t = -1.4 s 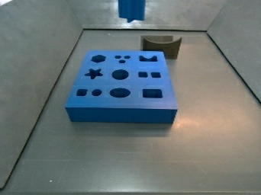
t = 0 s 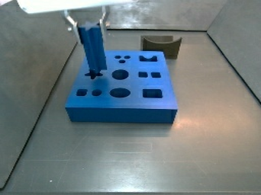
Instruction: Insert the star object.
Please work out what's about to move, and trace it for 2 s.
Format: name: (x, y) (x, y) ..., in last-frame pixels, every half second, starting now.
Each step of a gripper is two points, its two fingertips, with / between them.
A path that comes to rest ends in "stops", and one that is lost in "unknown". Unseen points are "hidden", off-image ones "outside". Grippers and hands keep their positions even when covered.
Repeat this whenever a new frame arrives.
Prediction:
blue star peg: (93, 48) (91, 53) (88, 58) (89, 63) (90, 68)
robot gripper: (80, 44)/(104, 41) (78, 50)/(101, 47) (76, 57)/(98, 53) (77, 62)/(99, 59) (79, 67)/(100, 65)

